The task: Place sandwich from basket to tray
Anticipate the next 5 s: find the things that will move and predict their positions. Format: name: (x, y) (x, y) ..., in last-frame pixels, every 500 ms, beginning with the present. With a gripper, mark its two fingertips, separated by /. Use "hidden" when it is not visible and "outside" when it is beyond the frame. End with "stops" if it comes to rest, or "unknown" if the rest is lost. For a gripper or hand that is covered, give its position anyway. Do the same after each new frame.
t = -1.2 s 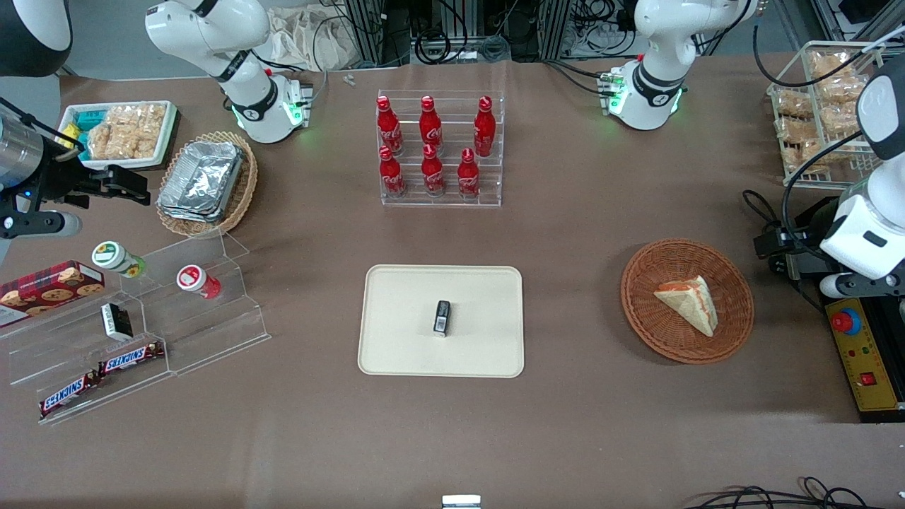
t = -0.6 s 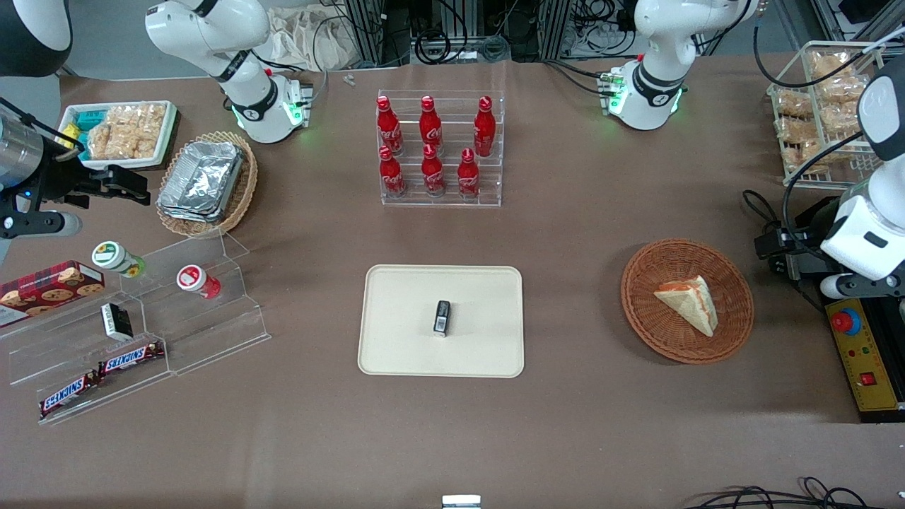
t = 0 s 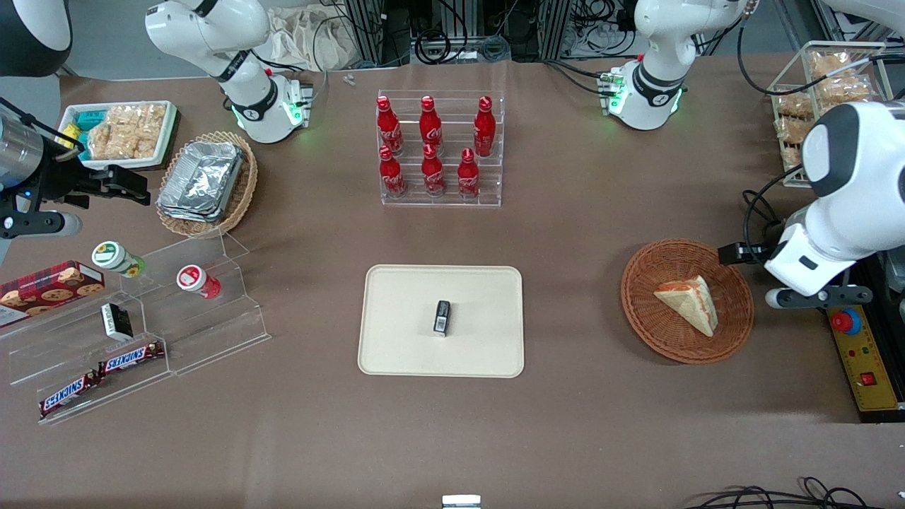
wrapped triangular sandwich: (689, 303) (689, 303) (689, 303) (689, 303) (689, 303) (689, 303) (695, 303) (701, 293) (696, 275) (659, 264) (600, 270)
gripper: (726, 268)/(776, 265) (702, 274)/(747, 267) (690, 282)/(726, 263) (692, 304)/(716, 275) (690, 309)/(710, 279) (687, 307)/(704, 281) (695, 301)/(700, 294) (715, 286)/(718, 281) (701, 269)/(707, 264) (661, 250)/(669, 248) (602, 247)/(609, 247)

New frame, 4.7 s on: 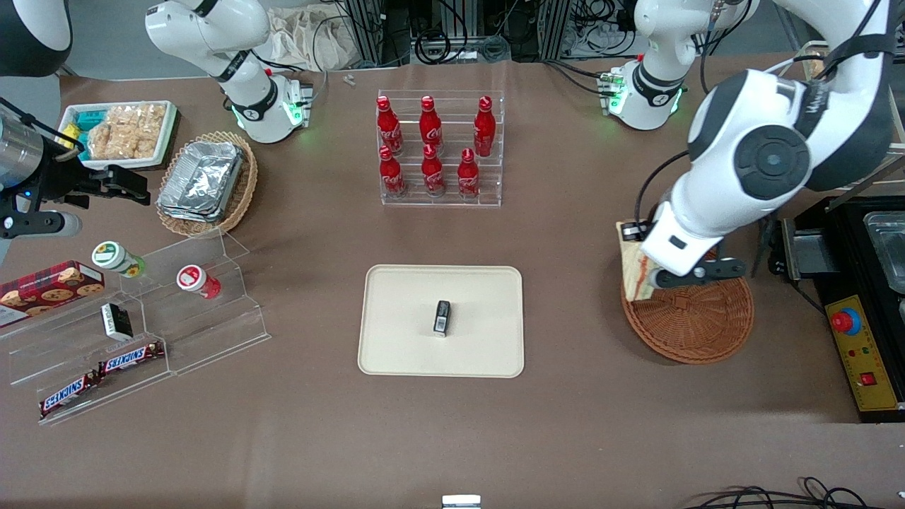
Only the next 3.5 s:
wrapped triangular sandwich: (638, 260) (580, 275) (523, 301) (506, 309) stops
gripper: (640, 245)/(648, 244) (582, 256)/(588, 256) (524, 285)/(530, 285) (508, 297)/(514, 297) (501, 301)/(524, 301) (502, 298)/(542, 297) (562, 272)/(608, 274) (669, 245)/(724, 253)

